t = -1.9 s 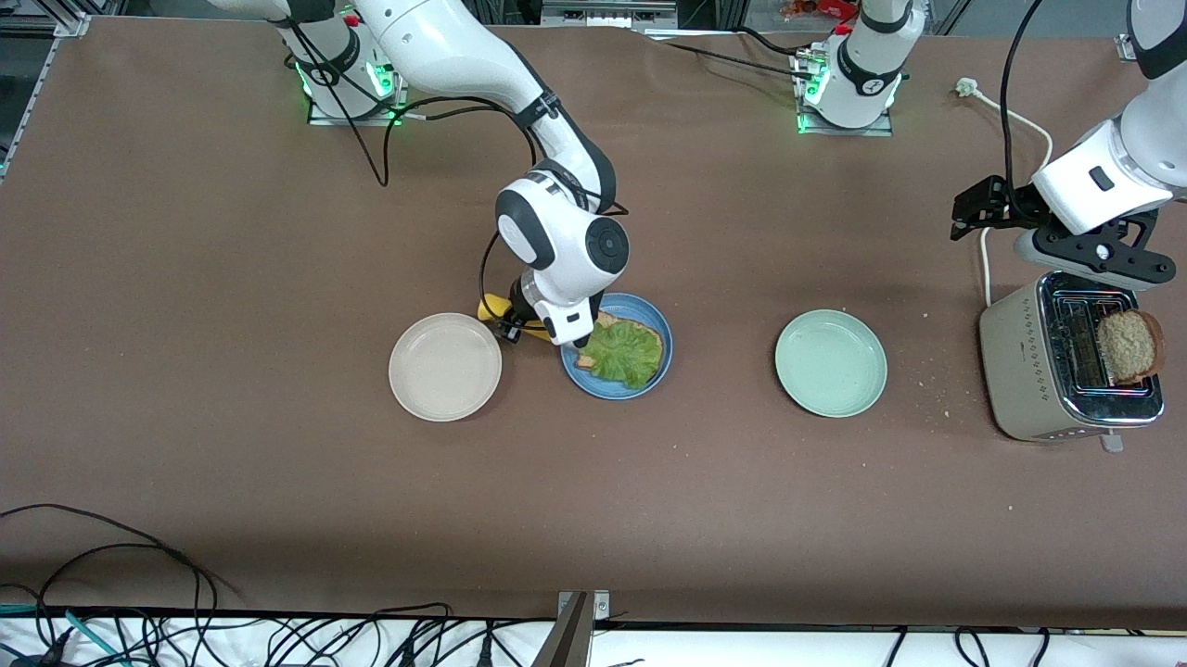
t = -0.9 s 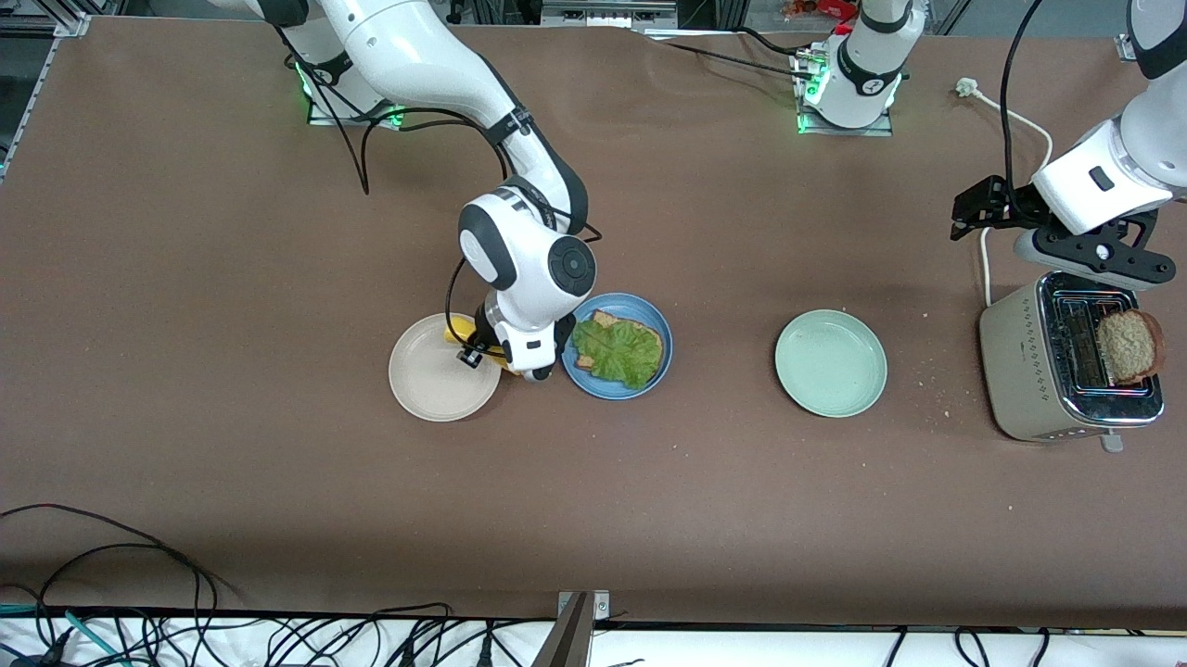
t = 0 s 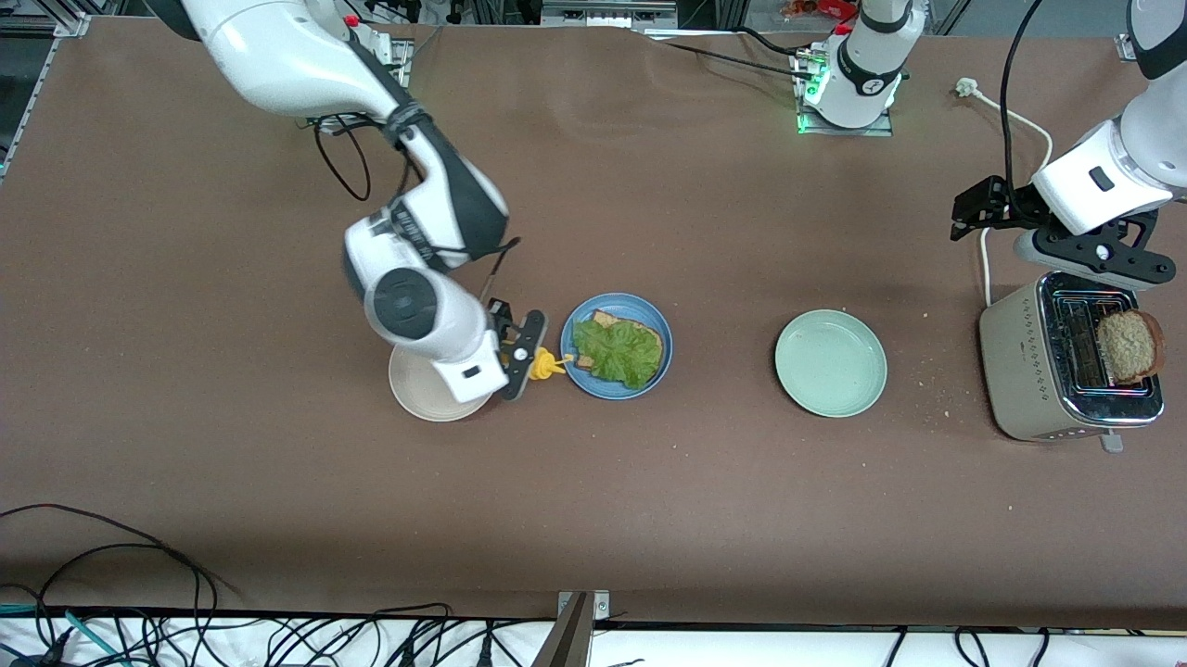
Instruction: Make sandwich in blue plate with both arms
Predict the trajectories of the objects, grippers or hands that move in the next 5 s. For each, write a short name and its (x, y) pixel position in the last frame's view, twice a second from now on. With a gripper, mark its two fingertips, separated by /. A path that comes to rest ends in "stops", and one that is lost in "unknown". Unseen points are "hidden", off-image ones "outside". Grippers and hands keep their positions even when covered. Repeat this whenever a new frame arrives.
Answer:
yellow mustard bottle: (508, 358) (419, 347) (329, 336) (319, 336) (330, 340) (339, 343) stops
robot's left gripper: (956, 233)/(1028, 253) (956, 233)/(1028, 253) (956, 233)/(1028, 253) (956, 233)/(1028, 253) (964, 235)/(1035, 254) (1041, 260)/(1117, 267) (1128, 294)/outside (1133, 314)/outside (1127, 322)/(1184, 329) (1123, 336)/(1155, 338) (1142, 344)/(1149, 344)
robot's right gripper: (494, 360)/(499, 348) (418, 370)/(419, 356) (343, 341)/(339, 328) (355, 339)/(351, 329) (368, 343)/(364, 333) (366, 354)/(361, 338) (350, 375)/(338, 331) (333, 365)/(320, 322) (285, 361)/(270, 316) (230, 354)/(215, 303) (173, 340)/(166, 282)

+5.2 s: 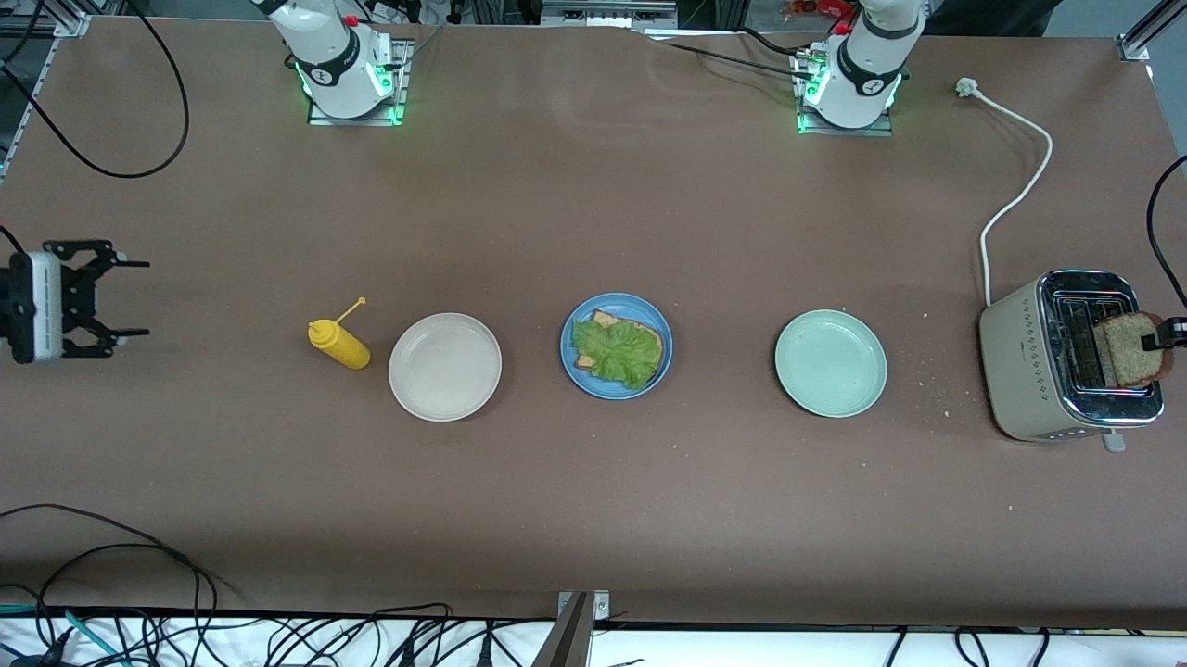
toasted bread slice: (1133, 348) (1075, 336) (925, 326) (766, 324) (623, 336) (608, 339) (619, 349) stops
robot's left gripper: (1147, 343)/(1153, 344) (1124, 334)/(1130, 335) (953, 317)/(958, 319) (765, 310)/(770, 312) (638, 330)/(642, 332) (625, 333)/(631, 338) (639, 334)/(662, 360) (658, 337)/(685, 367) (711, 332)/(750, 363) (824, 306)/(885, 337) (937, 265)/(1011, 286)
robot's right gripper: (148, 329)/(148, 268) (98, 277)/(127, 217) (92, 241)/(152, 207) (135, 270)/(202, 257) (109, 260)/(180, 248) (92, 254)/(163, 243) (71, 245)/(147, 235) (52, 231)/(130, 222) stops

